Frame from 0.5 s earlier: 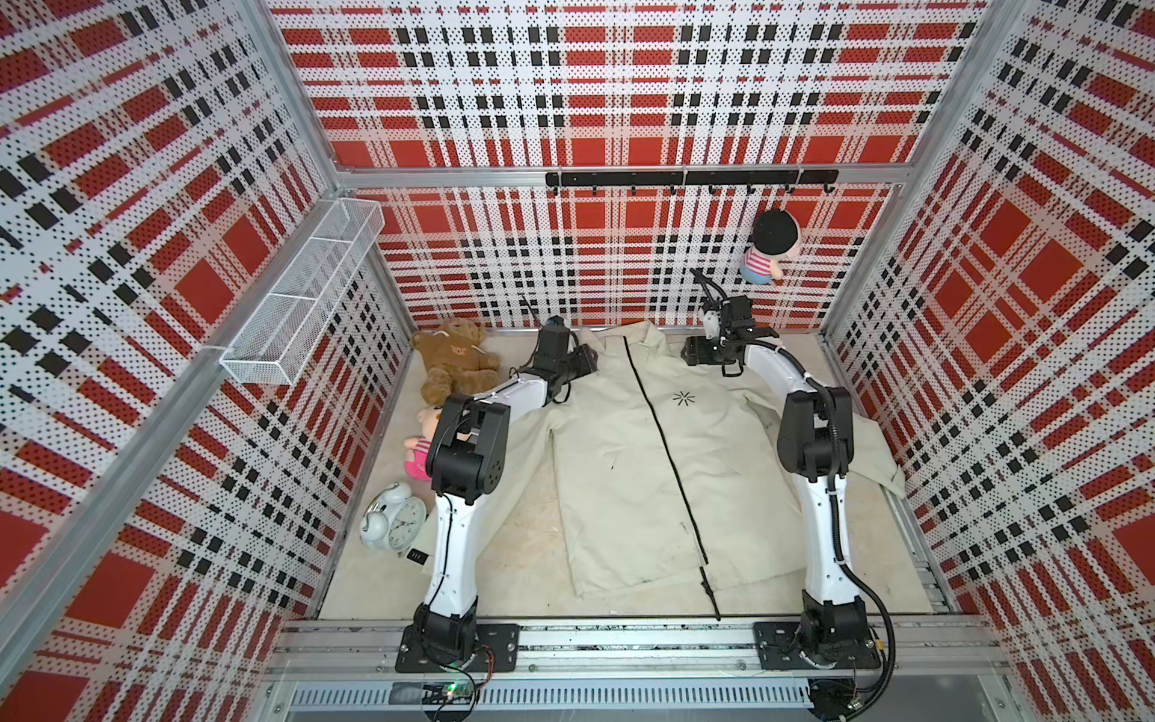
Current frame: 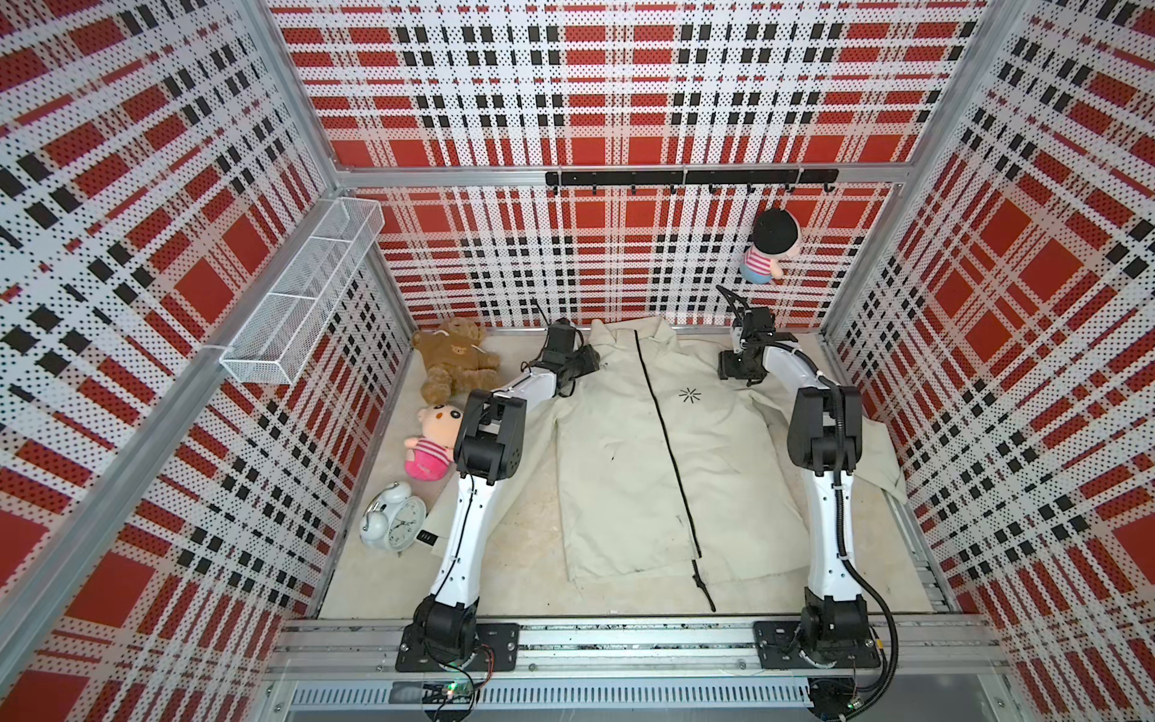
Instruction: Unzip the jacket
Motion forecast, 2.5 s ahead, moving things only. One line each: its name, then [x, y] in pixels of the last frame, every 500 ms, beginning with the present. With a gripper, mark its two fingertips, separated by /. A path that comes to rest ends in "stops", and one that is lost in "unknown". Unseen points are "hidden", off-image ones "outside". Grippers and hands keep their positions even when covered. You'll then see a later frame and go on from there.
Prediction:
robot's left gripper: [586, 361]/[601, 356] [573, 360]/[596, 356] [548, 365]/[573, 359] [482, 374]/[525, 370] [411, 444]/[457, 420] [420, 457]/[466, 433]
robot's right gripper: [720, 371]/[743, 371] [732, 372]/[759, 372] [744, 382]/[767, 384] [759, 380]/[805, 380] [774, 440]/[822, 448] [753, 416]/[798, 415]

